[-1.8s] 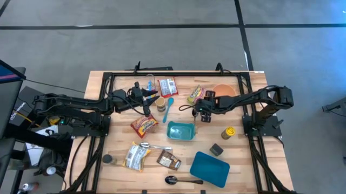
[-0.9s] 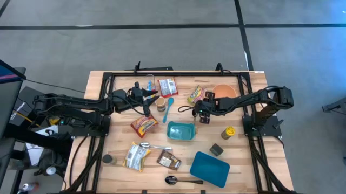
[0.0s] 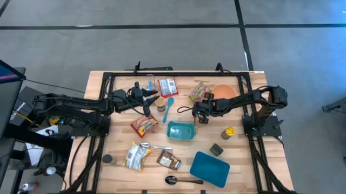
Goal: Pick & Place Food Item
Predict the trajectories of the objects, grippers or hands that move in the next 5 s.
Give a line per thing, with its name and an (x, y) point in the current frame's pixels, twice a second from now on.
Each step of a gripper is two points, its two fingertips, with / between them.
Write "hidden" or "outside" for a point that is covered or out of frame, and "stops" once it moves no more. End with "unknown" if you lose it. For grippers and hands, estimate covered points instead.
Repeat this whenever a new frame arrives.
robot's right gripper: (201, 108)/(201, 105) (201, 106)/(201, 106) (201, 105)/(201, 105) (202, 104)/(202, 104) (200, 101)/(200, 101) (200, 97)/(200, 97) (197, 102)/(197, 102) (192, 105)/(194, 100) (194, 106)/(197, 100) (195, 104)/(197, 100) (197, 101)/(198, 100)

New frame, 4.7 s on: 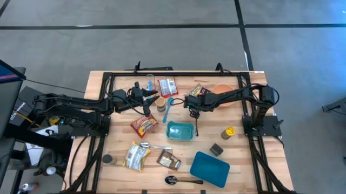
green and pink candy bag: (197, 94) (197, 93) (196, 94) (193, 98) (189, 103) (184, 109) (182, 112) stops
robot's left gripper: (158, 92)/(160, 96) (158, 92)/(160, 96) (158, 92)/(160, 96) (158, 92)/(160, 96) (159, 93)/(160, 97) (163, 97)/(164, 101) (167, 105)/(167, 109) (168, 104)/(168, 110) (173, 104)/(173, 112) (174, 106)/(174, 112) (174, 108)/(174, 110)
robot's right gripper: (197, 102)/(198, 100) (198, 100)/(198, 100) (197, 97)/(197, 97) (196, 96)/(196, 96) (191, 104)/(191, 104) (188, 109)/(188, 109) (186, 112)/(186, 112) stops

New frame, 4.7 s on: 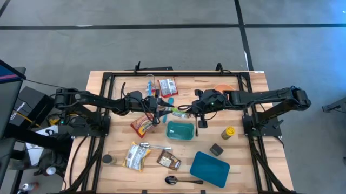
green and pink candy bag: (181, 112) (179, 112) (177, 113) (176, 114) (174, 105) (167, 91) (153, 78) (145, 76) (143, 77) (142, 80) (141, 83)
robot's left gripper: (174, 107)/(174, 112) (174, 109)/(174, 109) (174, 109)/(174, 109) (174, 109)/(174, 109) (173, 102)/(173, 102) (164, 85)/(164, 85) (149, 72)/(149, 72) (143, 69)/(143, 69) (141, 72)/(141, 72) (138, 76)/(138, 76) (138, 80)/(138, 80)
robot's right gripper: (186, 112)/(186, 112) (186, 112)/(186, 112) (186, 111)/(186, 111) (188, 110)/(188, 106) (192, 101)/(193, 97) (196, 92)/(197, 88) (199, 90)/(201, 87) stops

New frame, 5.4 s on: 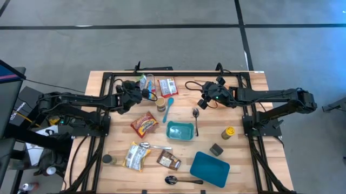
robot's left gripper: (138, 82)/(138, 82) (139, 82)/(139, 82) (141, 83)/(141, 83) (141, 84)/(142, 84) (139, 81)/(143, 82) (139, 81)/(142, 81) (145, 81)/(147, 82) (156, 91)/(156, 91) (160, 97)/(160, 97) (159, 99)/(160, 101) (158, 96)/(161, 103)

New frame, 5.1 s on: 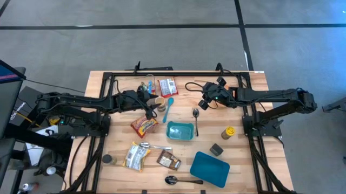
robot's left gripper: (158, 96)/(161, 103) (159, 99)/(162, 109) (154, 103)/(159, 111) (152, 105)/(156, 111) (153, 107)/(158, 113) (154, 105)/(159, 110) (154, 105)/(159, 111) (153, 102)/(160, 111) (156, 103)/(163, 113) (158, 103)/(165, 112) (159, 101)/(166, 111)

